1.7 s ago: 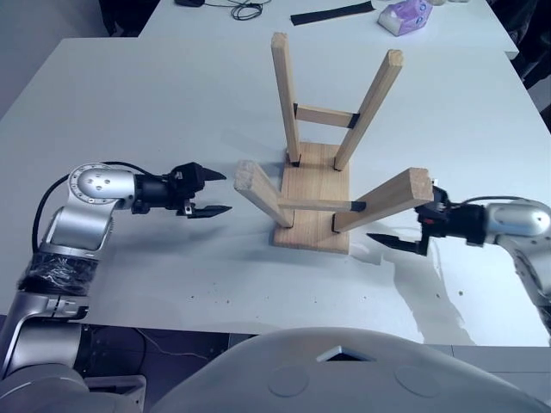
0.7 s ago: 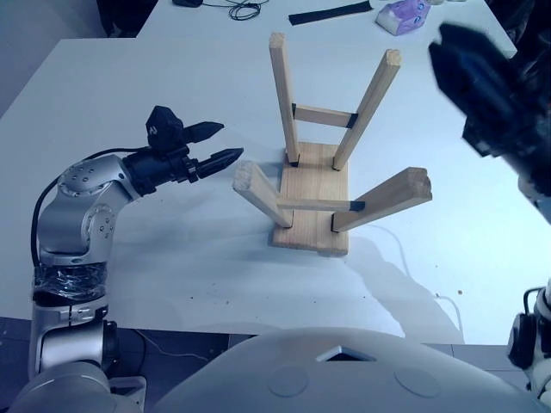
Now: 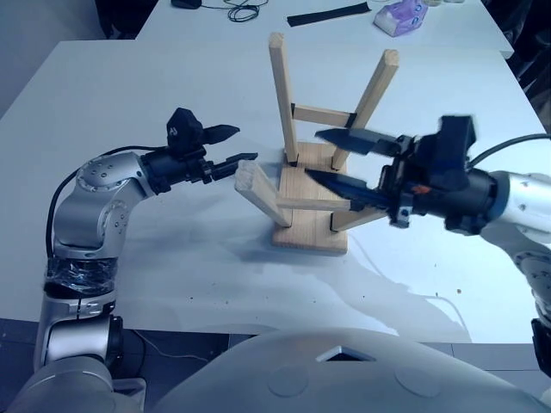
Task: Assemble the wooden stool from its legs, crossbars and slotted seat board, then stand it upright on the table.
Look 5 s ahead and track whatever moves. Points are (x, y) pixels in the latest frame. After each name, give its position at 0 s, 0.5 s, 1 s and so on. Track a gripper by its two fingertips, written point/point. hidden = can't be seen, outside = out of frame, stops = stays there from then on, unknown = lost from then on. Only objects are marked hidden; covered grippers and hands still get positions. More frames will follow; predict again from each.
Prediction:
wooden stool: (321, 169) (320, 168) (319, 167) (319, 167) (319, 167) (319, 167) (321, 165) (322, 163) (326, 162) (338, 170) (350, 178)
left gripper: (240, 129)/(258, 154) (224, 152)/(246, 176) (197, 155)/(232, 174) (165, 141)/(215, 153) (150, 147)/(200, 157) (139, 152)/(189, 160) (151, 143)/(201, 155) (163, 134)/(212, 149) (181, 129)/(228, 148) (223, 142)/(260, 168) (265, 156)/(292, 187)
right gripper: (315, 133)/(304, 170) (436, 76)/(415, 93) (488, 89)/(458, 93) (474, 167)/(434, 163) (506, 175)/(457, 168) (526, 179)/(466, 170) (499, 166)/(440, 161) (472, 153)/(413, 153) (445, 151)/(391, 157) (418, 192)/(384, 213) (391, 233)/(377, 269)

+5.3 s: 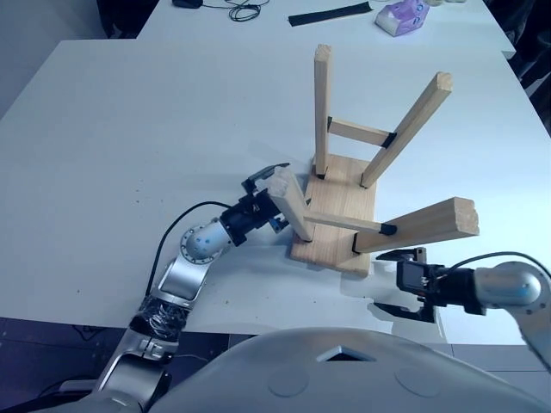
wooden stool: (357, 182) (339, 174) (320, 165) (308, 160) (306, 159) (305, 165) (310, 180) (315, 196) (323, 198) (323, 192) (316, 192)
left gripper: (290, 163)/(312, 199) (278, 170)/(299, 206) (265, 177)/(287, 214) (223, 164)/(248, 194) (192, 144)/(217, 166) (221, 163)/(242, 187) (219, 189)/(241, 213) (217, 214)/(240, 239) (216, 222)/(241, 247) (214, 220)/(239, 245) (212, 217)/(234, 240)
right gripper: (375, 258)/(373, 303) (385, 223)/(375, 264) (395, 188)/(377, 225) (396, 180)/(373, 213) (380, 201)/(357, 233) (371, 207)/(351, 240) (385, 218)/(362, 252) (400, 230)/(374, 264) (412, 231)/(391, 271) (420, 220)/(403, 264) (424, 202)/(406, 246)

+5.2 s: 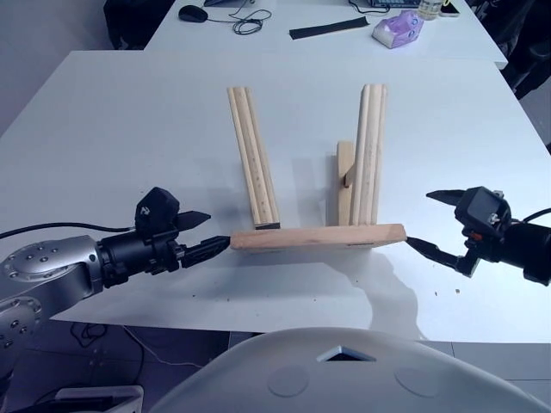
wooden stool: (313, 194) (313, 193) (310, 194) (310, 194) (310, 194) (310, 194) (311, 194) (308, 195) (307, 196) (316, 195) (325, 201)
left gripper: (211, 216)/(232, 239) (207, 199)/(224, 221) (208, 200)/(221, 219) (223, 238)/(229, 251) (234, 246)/(239, 261) (242, 237)/(251, 256) (251, 241)/(257, 254) (250, 247)/(256, 258) (249, 247)/(254, 257) (248, 240)/(253, 254) (243, 253)/(249, 271)
right gripper: (425, 194)/(405, 238) (413, 204)/(396, 247) (423, 206)/(403, 242) (394, 237)/(384, 265) (381, 245)/(373, 271) (376, 240)/(365, 269) (370, 235)/(352, 276) (370, 228)/(355, 265) (367, 232)/(357, 256) (371, 243)/(362, 260) (393, 256)/(383, 274)

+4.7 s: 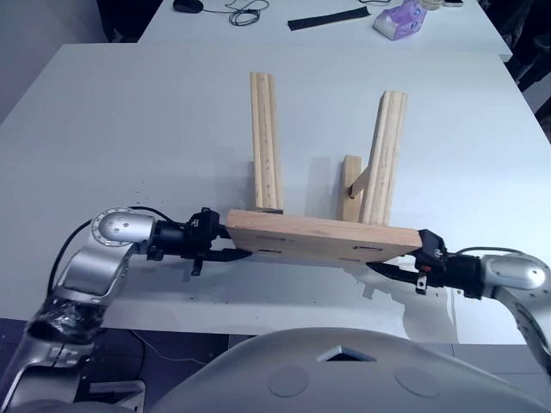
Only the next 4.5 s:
wooden stool: (322, 194) (327, 205) (329, 203) (298, 170) (282, 130) (275, 84) (257, 98) (255, 84) (253, 82) (252, 80)
left gripper: (248, 237)/(252, 253) (239, 263)/(246, 283) (232, 272)/(233, 294) (221, 244)/(222, 255) (229, 199)/(230, 200) (248, 143)/(251, 134) (226, 187)/(226, 179) (229, 233)/(234, 231) (195, 196)/(215, 198) (192, 157)/(222, 159)
right gripper: (375, 247)/(366, 263) (405, 262)/(394, 281) (432, 255)/(429, 274) (468, 227)/(461, 232) (467, 229)/(460, 228) (442, 250)/(436, 249) (427, 241)/(421, 239) (407, 237)/(401, 235) (416, 193)/(404, 191) (409, 163)/(387, 163)

